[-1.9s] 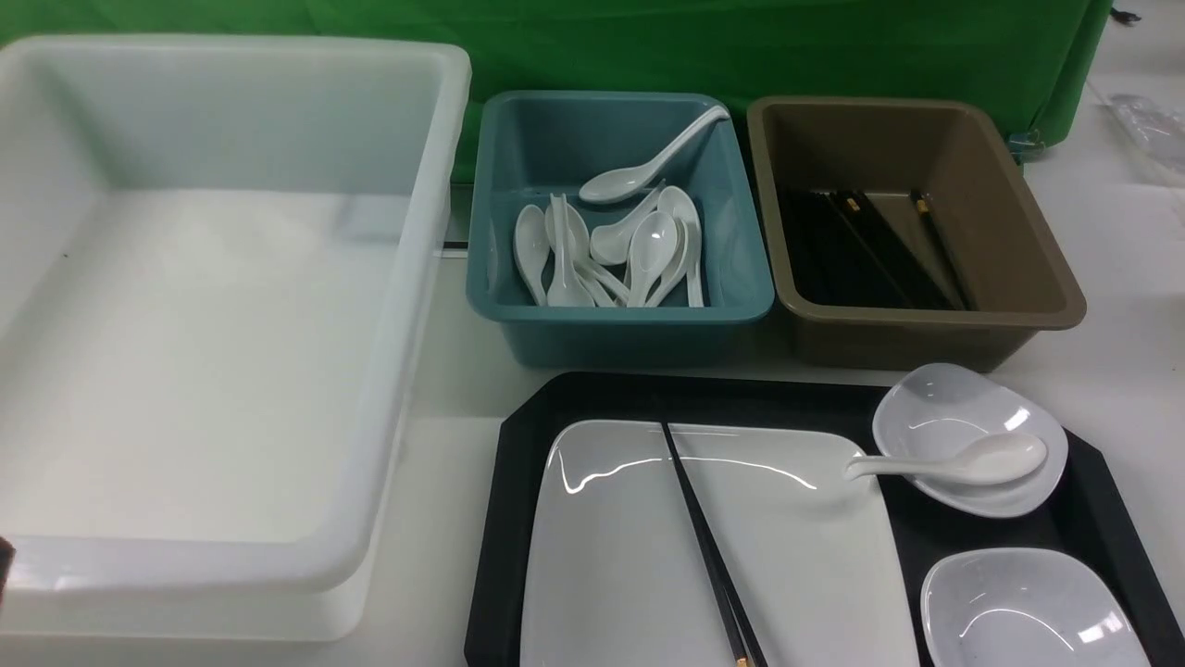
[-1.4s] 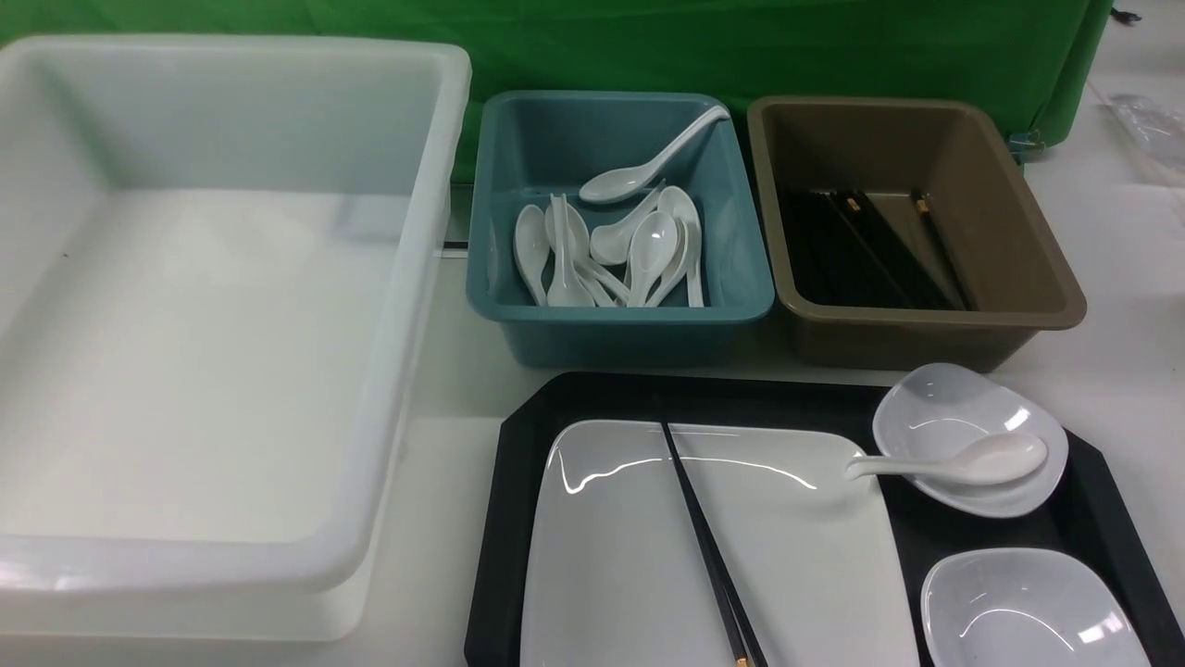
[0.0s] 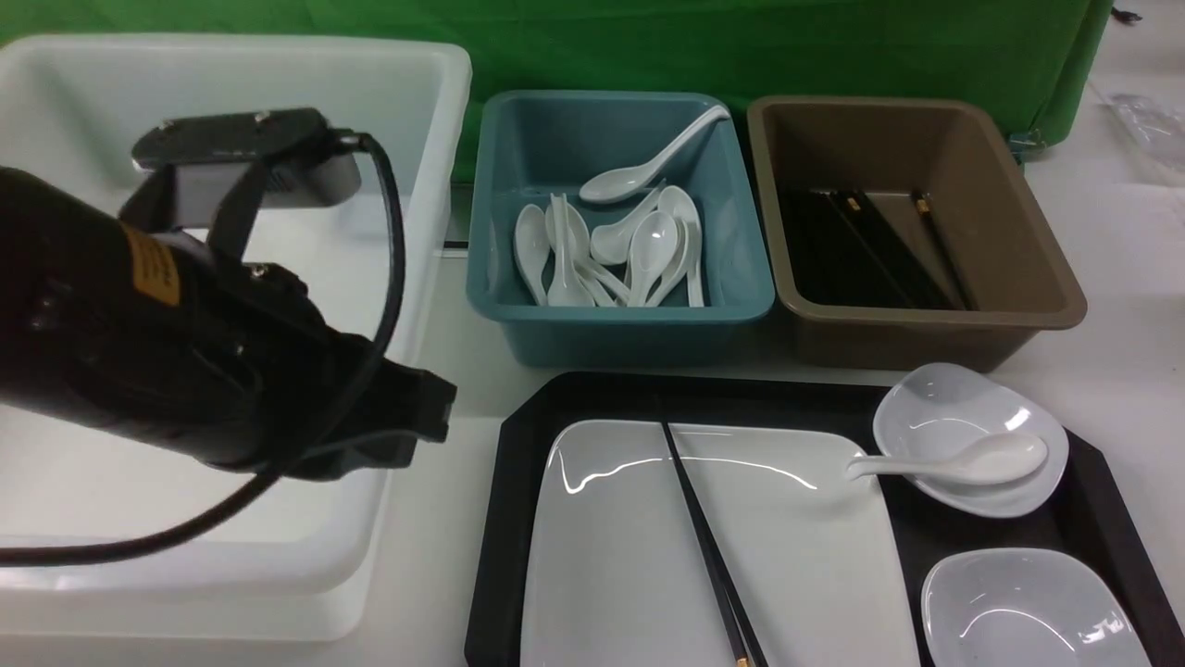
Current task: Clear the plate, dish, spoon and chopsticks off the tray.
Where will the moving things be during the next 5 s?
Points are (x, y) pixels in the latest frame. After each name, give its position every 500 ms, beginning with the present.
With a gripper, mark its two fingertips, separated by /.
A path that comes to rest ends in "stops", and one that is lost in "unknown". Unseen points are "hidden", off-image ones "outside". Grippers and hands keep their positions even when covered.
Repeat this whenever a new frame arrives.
pair of black chopsticks: (715, 560) (719, 560) (723, 561) (722, 545) (873, 279) (883, 201) (849, 213) (866, 250) stops
white soup spoon: (959, 461) hidden hidden (959, 461) (959, 461) (959, 461) (959, 461) (959, 461) (959, 459) (959, 458) (971, 503)
small white dish: (970, 441) (970, 441) (970, 441) (970, 441) (970, 441) (970, 441) (970, 441) (970, 441) (972, 443) (974, 445) (1019, 497)
robot's left gripper: (389, 432)/(389, 432) (264, 429)/(266, 429) (156, 384)/(158, 384) (155, 390)/(157, 390) (152, 383)/(154, 383) (156, 382)/(158, 382) (163, 389)/(165, 389) (191, 395)/(193, 395) (213, 420)/(215, 421) (226, 422)/(228, 423) (224, 425)/(226, 425)
robot's right gripper: outside (794, 595)/(847, 565) (702, 613)/(763, 580) (719, 596)/(736, 586) (814, 280)/(834, 274) (886, 122)/(903, 120) (851, 181)/(890, 174) (983, 276)/(997, 272) (870, 516)/(908, 477) (820, 477)/(858, 416) (814, 485)/(844, 431)

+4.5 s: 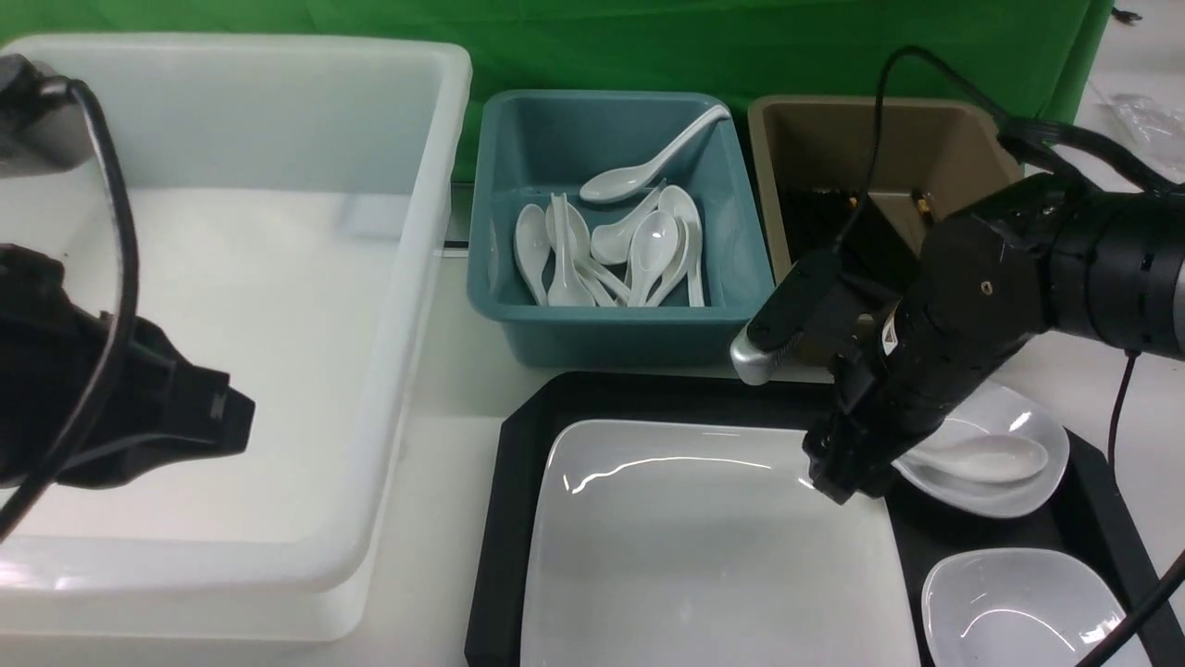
white soup spoon: (959, 458) (971, 503) (971, 506) (889, 358) (707, 195) (626, 247) (616, 265) stops
small white dish: (974, 445) (1019, 497) (1034, 522) (999, 503) stops
small white dish: (1031, 623) (1034, 643) (1029, 653) (1020, 648) (1020, 648) (1020, 648) (1020, 648) (1020, 648) (1010, 631) (958, 542) (860, 377)
robot's left gripper: (226, 422)/(228, 423) (224, 425)/(226, 425) (224, 426)/(226, 427) (225, 422)/(227, 423) (227, 414)/(229, 414) (228, 408)/(230, 409) (228, 405)/(231, 405) (226, 415)/(228, 416) (224, 423)/(226, 423) (228, 425)/(230, 425) (75, 401)/(78, 401)
robot's right gripper: (820, 477)/(858, 416) (814, 485)/(844, 431) (828, 420)/(838, 404) (779, 265)/(792, 249) outside (698, 84)/(751, 55) (952, 527)/(974, 508) outside outside outside (888, 404)/(898, 395)

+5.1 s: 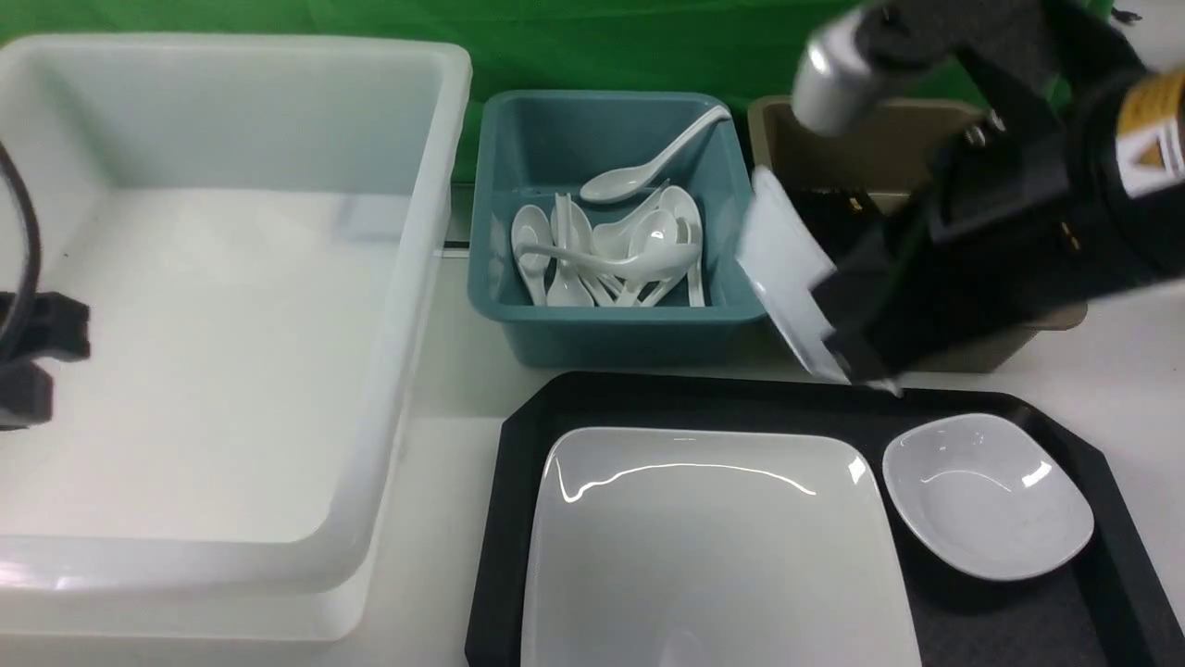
small white dish: (991, 498) (991, 498) hidden (991, 498) (991, 498) (991, 498) (908, 429) (702, 254) (392, 130) (277, 339) (231, 434)
small white dish: (804, 283) (430, 213) (269, 411) (269, 472) (241, 474) stops
robot's left gripper: (26, 398)/(29, 397) outside outside outside (31, 346)/(34, 345) (42, 346)/(45, 345) (40, 342)/(42, 342) (40, 339)/(42, 339) outside outside outside
robot's right gripper: (819, 303)/(829, 294) (305, 189)/(314, 180) (253, 434)/(259, 425) (238, 454)/(292, 374) (836, 140)/(839, 137) (948, 574)/(1009, 526) (935, 584)/(974, 549) (954, 365)/(962, 360) (388, 179)/(397, 171) (173, 397)/(181, 387) (184, 488)/(220, 435)

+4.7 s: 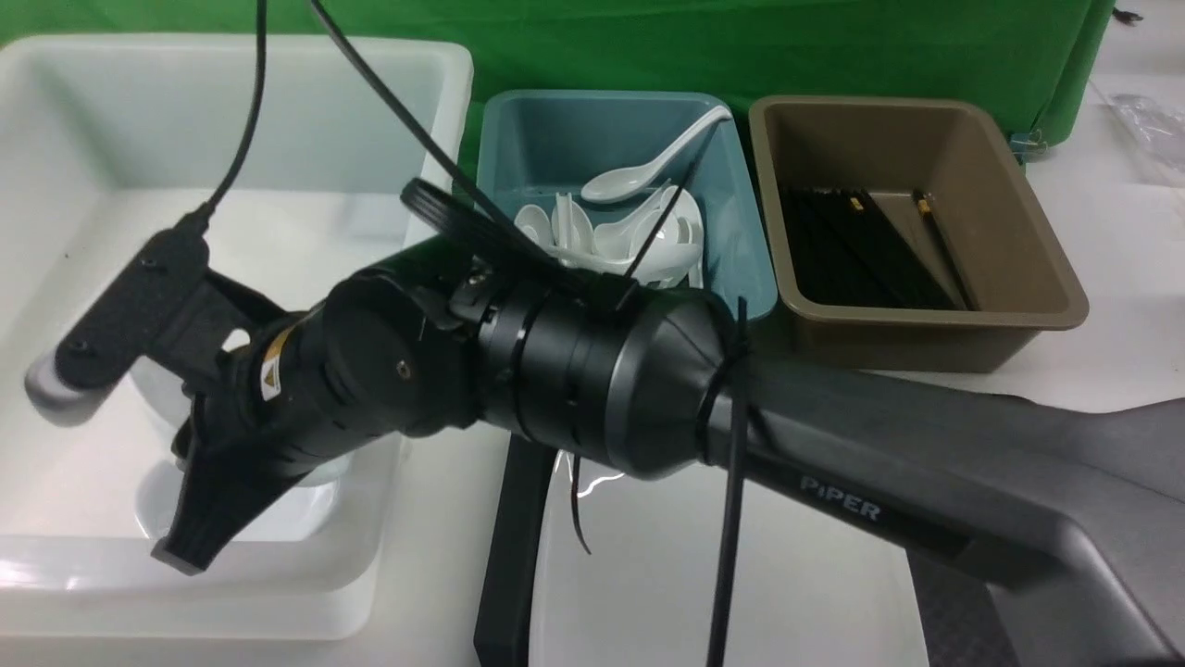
small white dish: (231, 422) (230, 441) (229, 460) (228, 471) stops
large white square plate: (726, 558) (726, 558) (726, 558) (726, 558) (741, 558) (818, 561) (845, 562) (859, 563) (867, 564) (904, 562) (906, 543)
robot's left gripper: outside outside (223, 328)/(225, 328) (525, 527)/(525, 527) (544, 538)/(544, 538) (551, 525)/(551, 525) (636, 462)/(636, 462) (677, 425)/(714, 439) (688, 451)/(760, 479) (745, 486)/(765, 491) (757, 436)/(764, 438)
robot's right gripper: (197, 461)/(204, 449) (202, 491)/(248, 423) (931, 165)/(934, 163) (949, 583)/(1003, 580) (896, 623)/(949, 626) (970, 607)/(987, 608) (1032, 647)/(1110, 650) (1134, 553)/outside (1147, 548)/outside (1146, 533)/outside (1146, 528)/outside

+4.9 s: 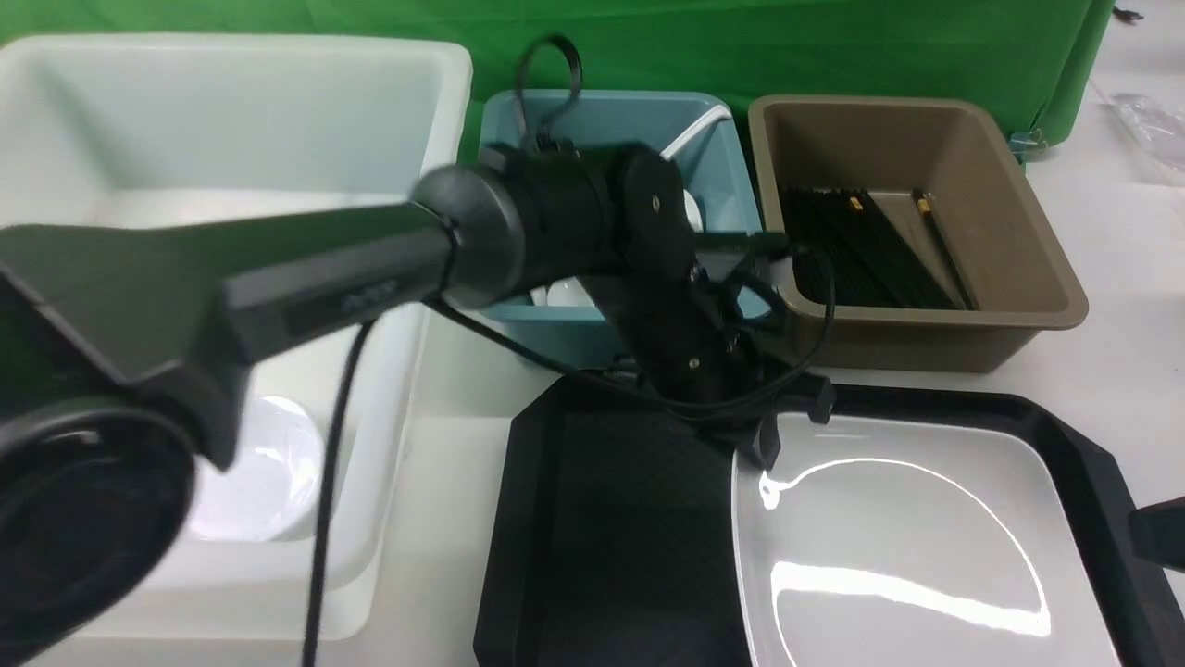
large white square plate: (920, 552) (851, 505) (781, 457) (711, 409) (641, 336) (570, 263) (364, 176) (157, 89) (173, 177) (207, 239) (238, 272)
robot's left gripper: (759, 455)/(769, 458) (723, 376)/(726, 378) (674, 285)/(678, 286) (595, 208)/(600, 208) (555, 141)/(560, 141) (425, 85)/(430, 85) outside outside outside (60, 256)/(64, 254) (47, 317)/(100, 290)
robot's right gripper: (1146, 528)/outside (1146, 528)/outside (1146, 528)/outside (1145, 514)/outside (1145, 513)/outside (1145, 509)/outside (1145, 505)/outside (1145, 504)/outside (1145, 485)/outside stops

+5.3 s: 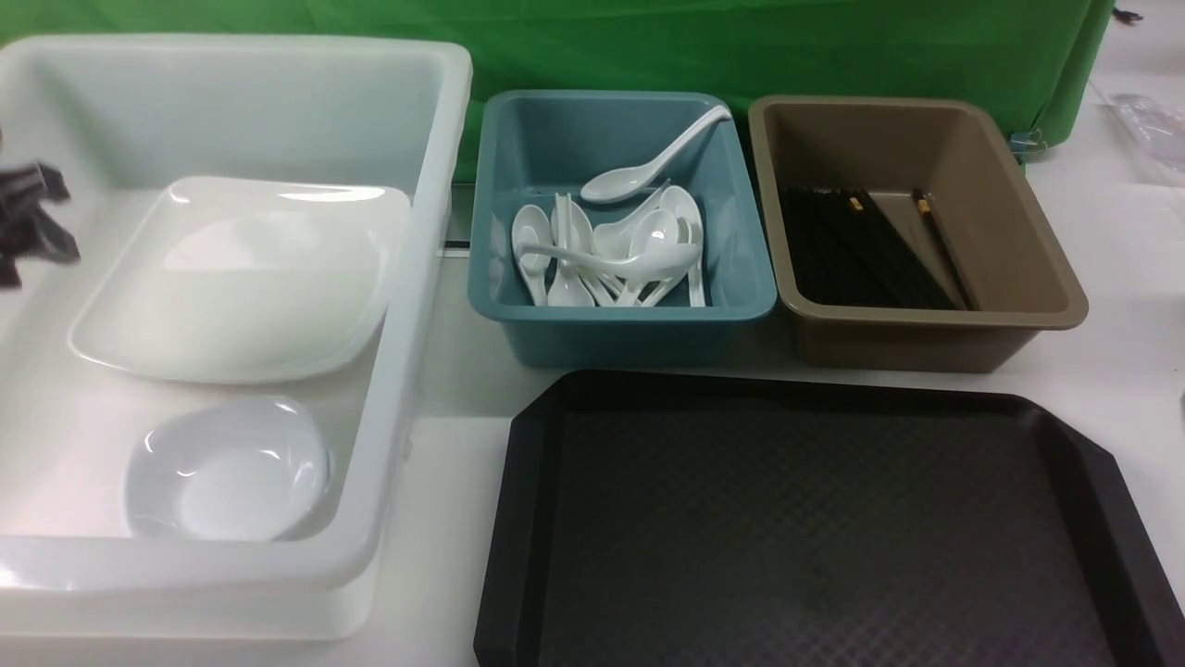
robot's left gripper: (30, 267)/(81, 248) outside (106, 413)/(106, 413) (88, 446)/(90, 447) (76, 450)/(79, 450) (15, 584)/(17, 584) (20, 601)/(22, 601) stops

